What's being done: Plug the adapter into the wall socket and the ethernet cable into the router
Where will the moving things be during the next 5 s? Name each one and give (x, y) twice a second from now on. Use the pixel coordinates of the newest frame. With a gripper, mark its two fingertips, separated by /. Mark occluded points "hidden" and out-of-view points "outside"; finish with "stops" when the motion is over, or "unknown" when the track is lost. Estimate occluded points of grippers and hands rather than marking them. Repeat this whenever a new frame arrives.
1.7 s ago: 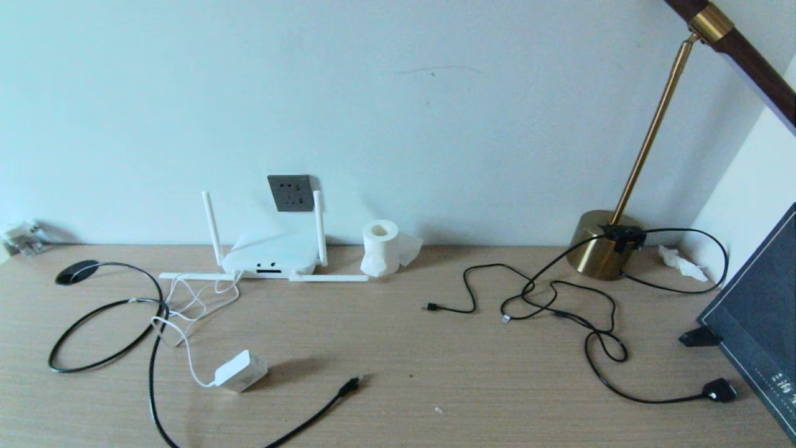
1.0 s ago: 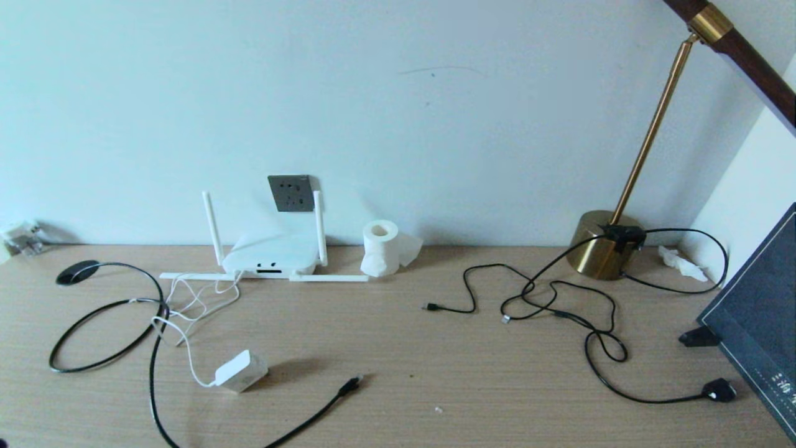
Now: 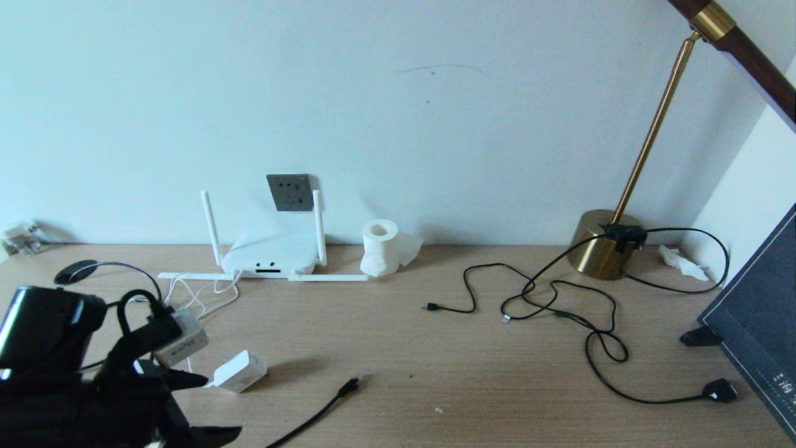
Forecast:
robot's left gripper: (197, 376)/(233, 422) (207, 346)/(236, 401) (211, 342)/(227, 403) (220, 346)/(234, 407) (229, 343)/(243, 401) (232, 334)/(246, 390) (237, 329)/(251, 384) (242, 339)/(250, 373) (245, 358)/(248, 374) (244, 384)/(251, 399) (239, 363)/(248, 372)

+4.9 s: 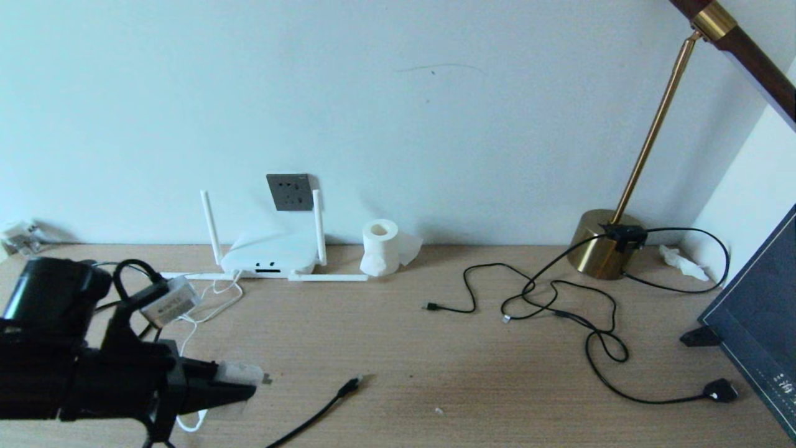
white power adapter: (238, 380) (249, 312) (259, 258) (273, 231) (278, 219) (272, 211) (275, 206) stops
robot's left gripper: (240, 373)/(248, 384) (248, 291)/(260, 292) (260, 256)/(274, 257) (279, 218)/(293, 220) (282, 215)/(297, 216) (272, 204)/(287, 205) (273, 198)/(287, 199) stops

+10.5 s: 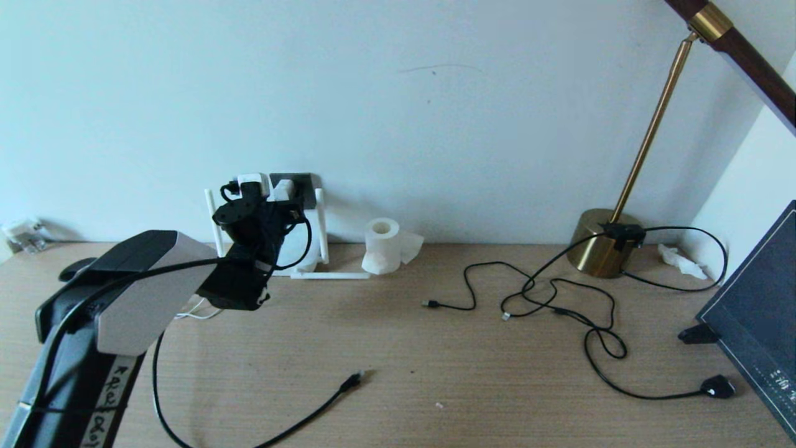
robot's left gripper: (271, 189)/(303, 187) (264, 194)/(305, 191) (255, 191)/(301, 187) (234, 168)/(287, 163) (186, 111)/(257, 118) (258, 340)/(296, 410) (305, 364)/(330, 438) (324, 357)/(349, 422) (330, 361)/(354, 423) (337, 368)/(355, 412) (345, 391)/(346, 393)

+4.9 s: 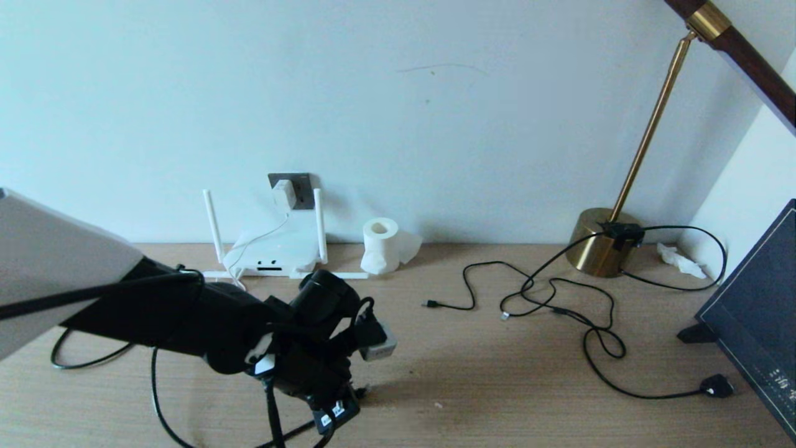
black ethernet cable: (163, 361) (157, 360) (173, 329) (190, 295) (204, 282) (222, 280) (239, 286) (254, 296) (266, 304) (273, 307) (273, 309)
robot's left gripper: (345, 390)/(347, 393) (336, 391)/(337, 393) (334, 339)/(335, 342) (361, 228)/(362, 231) (407, 202)/(408, 206) (466, 228)/(467, 231) (525, 282)/(526, 285) (593, 303)/(594, 307) (618, 329)/(619, 333) (629, 335)/(630, 339) (628, 331)/(629, 335)
robot's right gripper: outside outside outside outside outside (766, 352)/(765, 352) (733, 368)/(724, 364) (709, 362)/(686, 346) (674, 336)/(657, 330) (665, 334)/(648, 329) (659, 339)/(647, 335)

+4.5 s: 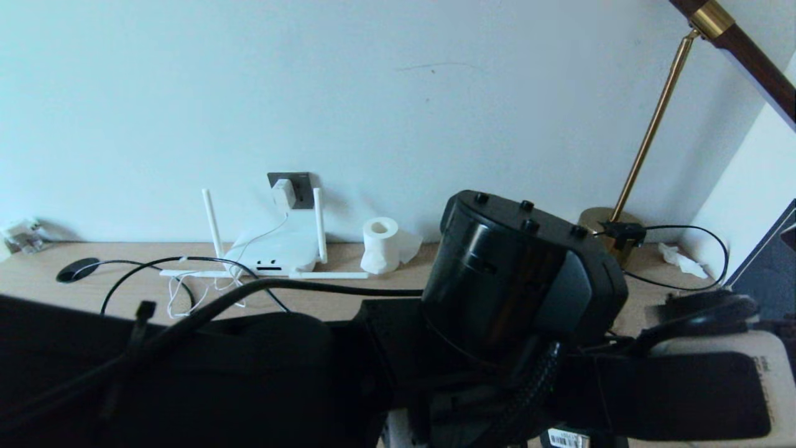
black ethernet cable: (274, 307) (273, 309) (271, 313) (270, 315) (274, 312) (279, 301) (271, 281) (262, 271) stops
robot's left gripper: (629, 335)/(630, 339) (628, 331)/(629, 335) (637, 338)/(638, 342) (647, 315)/(666, 380) (561, 297)/(585, 413) (503, 202)/(546, 319) (449, 149)/(493, 247) (474, 142)/(509, 252) (481, 136)/(516, 251) (477, 135)/(511, 249) (480, 127)/(515, 242)
robot's right gripper: (665, 334)/(648, 329) (659, 339)/(648, 335) (653, 345)/(652, 344) (655, 354)/(653, 353) (684, 342)/(681, 344) (633, 275)/(632, 281) (557, 200)/(556, 207) (513, 194)/(513, 200) (517, 178)/(518, 185) (528, 177)/(528, 184) (529, 177)/(529, 185)

